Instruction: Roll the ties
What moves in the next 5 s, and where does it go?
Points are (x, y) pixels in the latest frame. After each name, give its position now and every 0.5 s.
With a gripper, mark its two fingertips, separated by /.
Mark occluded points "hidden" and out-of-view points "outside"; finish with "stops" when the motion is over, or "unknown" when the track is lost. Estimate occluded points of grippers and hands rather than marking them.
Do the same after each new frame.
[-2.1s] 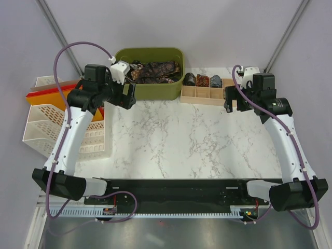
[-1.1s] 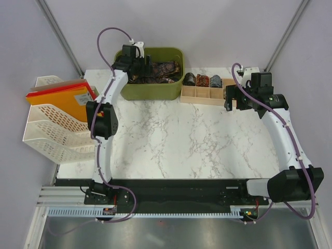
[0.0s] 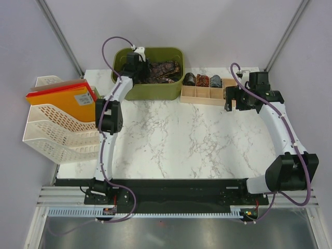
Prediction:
dark brown patterned tie: (155, 71) (149, 61) (153, 82) (157, 104) (162, 126) (187, 133) (183, 150) (183, 150) (183, 150) (186, 151) (192, 151)
robot's left gripper: (144, 71)/(150, 71) (148, 55)/(148, 55) (152, 22)/(152, 22) (164, 98)/(164, 98) (169, 115)/(169, 115) (182, 139)/(173, 155) (144, 125)/(149, 140) (132, 122)/(143, 129) (129, 120)/(141, 126) (144, 124)/(149, 138) (166, 149)/(160, 164)
robot's right gripper: (226, 107)/(243, 106) (225, 106)/(242, 105) (224, 99)/(241, 97) (224, 103)/(240, 99) (218, 116)/(232, 112) (234, 110)/(248, 111) (202, 124)/(213, 116) (170, 146)/(175, 135) (167, 151)/(171, 143) (185, 130)/(185, 130) (217, 123)/(217, 123)

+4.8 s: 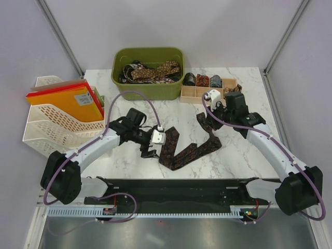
dark brown patterned tie: (190, 151) (196, 150) (206, 147) (210, 162) (209, 159) (208, 157) (206, 152) (206, 151) (206, 152) (203, 152) (191, 152)
robot's left gripper: (162, 140)/(159, 157) (169, 161)/(165, 167) (209, 167)/(207, 173) (173, 118)/(179, 127) (162, 123)/(167, 135) (165, 118)/(167, 131) (162, 111)/(164, 126) (165, 113)/(164, 129) (184, 117)/(177, 132) (169, 132)/(165, 140) (155, 144)/(155, 144)
robot's right gripper: (204, 122)/(204, 122) (222, 123)/(222, 123) (192, 110)/(193, 110) (208, 109)/(216, 105) (212, 150)/(218, 142) (211, 148)/(211, 148) (199, 137)/(199, 137) (199, 141)/(201, 134) (216, 149)/(222, 139) (219, 153)/(224, 143) (216, 140)/(221, 130)

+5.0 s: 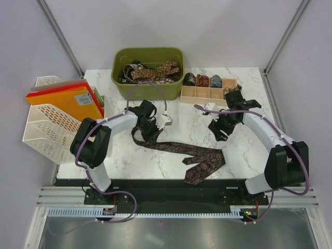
dark brown patterned tie: (191, 152) (190, 151) (190, 151) (190, 150) (194, 147) (198, 145) (198, 145) (200, 145) (205, 146) stops
robot's left gripper: (155, 144)/(155, 144) (154, 141)/(154, 141) (155, 142)/(155, 142) (155, 142)/(155, 142) (155, 142)/(155, 142) (155, 143)/(155, 143) (154, 143)/(154, 143) (153, 144)/(154, 144) (149, 132)/(152, 144) (138, 128)/(134, 143) (137, 132)/(128, 146)
robot's right gripper: (216, 140)/(221, 130) (197, 163)/(196, 149) (193, 171)/(187, 154) (191, 169)/(188, 162) (205, 146)/(205, 146) (254, 144)/(254, 133) (231, 138)/(233, 129) (250, 148)/(252, 142) (234, 143)/(237, 128) (230, 153)/(232, 139) (231, 152)/(233, 141)

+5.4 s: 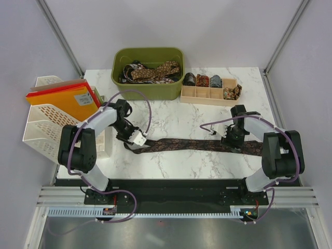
robot's left gripper: (133, 138)/(129, 144) (134, 132)/(131, 147) (136, 139)/(130, 154) (137, 140)/(131, 154) (138, 139)/(133, 153) (138, 136)/(136, 149) (138, 130)/(140, 142) (138, 131)/(140, 143) (137, 132)/(140, 143) (137, 132)/(138, 146) (147, 136)/(145, 150)
robot's right gripper: (233, 152)/(235, 142) (236, 151)/(238, 142) (240, 148)/(242, 138) (252, 149)/(255, 140) (250, 146)/(251, 144) (251, 145)/(251, 145) (249, 146)/(251, 142) (247, 151)/(252, 145) (251, 146)/(251, 146) (260, 145)/(260, 145) (258, 148)/(258, 148)

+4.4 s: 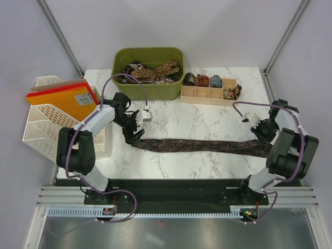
dark brown patterned tie: (209, 146) (210, 146) (210, 146) (212, 146) (213, 146) (213, 146) (213, 146) (213, 145) (215, 145) (217, 145) (218, 145)
robot's left gripper: (137, 131)/(139, 144) (145, 135)/(143, 151) (144, 144)/(142, 149) (140, 142)/(140, 142) (141, 133)/(141, 143) (130, 126)/(137, 132) (127, 135)/(134, 135) (130, 136)/(132, 136) (137, 133)/(137, 133) (151, 135)/(151, 135) (158, 137)/(158, 137)
robot's right gripper: (261, 144)/(261, 144) (258, 148)/(258, 148) (258, 148)/(258, 148) (260, 148)/(260, 148) (257, 149)/(263, 142) (218, 132)/(222, 124) (187, 144)/(189, 137) (183, 140)/(185, 137) (179, 142)/(182, 136) (169, 136)/(173, 133) (163, 130)/(167, 130)

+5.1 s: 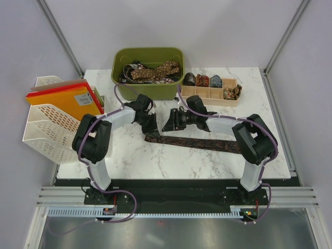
robot's left gripper: (160, 137)/(160, 137) (162, 137)/(162, 137) (163, 137)/(163, 136) (149, 133)/(161, 126) (141, 116)/(149, 128) (149, 128)/(151, 143) (150, 133)/(150, 143) (149, 139)/(149, 142) (152, 137)/(152, 141) (159, 139)/(159, 143) (159, 140)/(159, 144)
robot's right gripper: (163, 131)/(166, 130) (162, 138)/(166, 137) (161, 140)/(165, 140) (164, 140)/(164, 140) (164, 139)/(164, 139) (161, 136)/(161, 136) (161, 138)/(161, 138) (162, 140)/(162, 140) (161, 142)/(161, 142) (161, 142)/(161, 142) (164, 134)/(168, 135)

